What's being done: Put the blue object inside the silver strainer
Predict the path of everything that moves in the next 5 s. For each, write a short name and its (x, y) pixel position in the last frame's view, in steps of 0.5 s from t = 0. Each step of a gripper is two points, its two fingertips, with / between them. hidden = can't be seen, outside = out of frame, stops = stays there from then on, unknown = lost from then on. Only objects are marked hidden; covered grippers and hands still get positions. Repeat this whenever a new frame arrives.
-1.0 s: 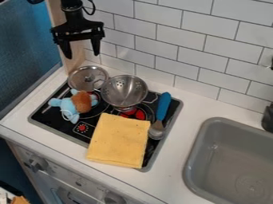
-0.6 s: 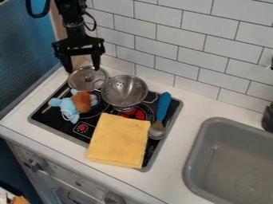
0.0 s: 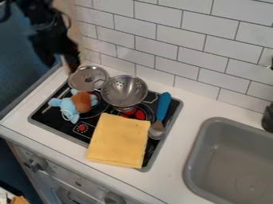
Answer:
blue and brown plush toy: (75, 105) (75, 105) (74, 105) (73, 104) (71, 103) (60, 89) (75, 72) (102, 80) (116, 91) (118, 91) (118, 91)
black robot gripper: (50, 67)/(73, 73) (49, 87)/(72, 97) (60, 102)/(81, 113) (64, 103)/(79, 112) (64, 102)/(76, 110) (53, 88)/(64, 96) (70, 72)/(81, 79) (97, 78)/(108, 86) (110, 91)/(120, 99) (109, 91)/(124, 101) (105, 81)/(125, 91)

